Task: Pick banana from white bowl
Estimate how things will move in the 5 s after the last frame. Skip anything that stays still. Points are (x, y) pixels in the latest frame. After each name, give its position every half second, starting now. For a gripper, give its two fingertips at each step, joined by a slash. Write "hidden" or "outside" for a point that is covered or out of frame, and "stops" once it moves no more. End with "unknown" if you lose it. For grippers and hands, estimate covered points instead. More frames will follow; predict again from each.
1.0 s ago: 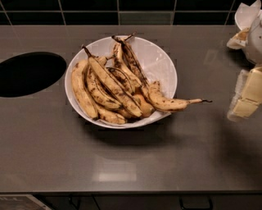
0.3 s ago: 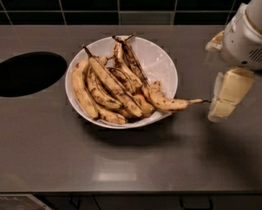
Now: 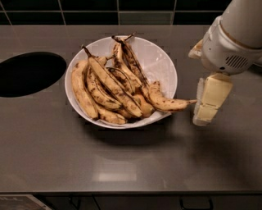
curved spotted yellow banana: (170, 102) (170, 102) (170, 102) (170, 102) (170, 102) (170, 102) (170, 102) (170, 99) (170, 96) (171, 95) (168, 87)
robot gripper with yellow fingers: (199, 123)/(192, 55) (191, 126)/(185, 58) (186, 129)/(183, 62) (182, 132)/(183, 66) (179, 135)/(181, 70) (177, 137)/(180, 73) (177, 139)/(179, 76) (175, 124)/(177, 85) (173, 109)/(175, 94) (173, 106)/(175, 92) (172, 99)/(175, 83)

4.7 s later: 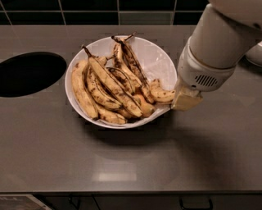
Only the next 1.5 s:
curved spotted yellow banana: (171, 93) (167, 84) (163, 75) (159, 70)
robot gripper with yellow fingers: (173, 105)/(176, 90) (172, 97)/(174, 80) (169, 89)/(172, 70) (167, 85)/(170, 63)

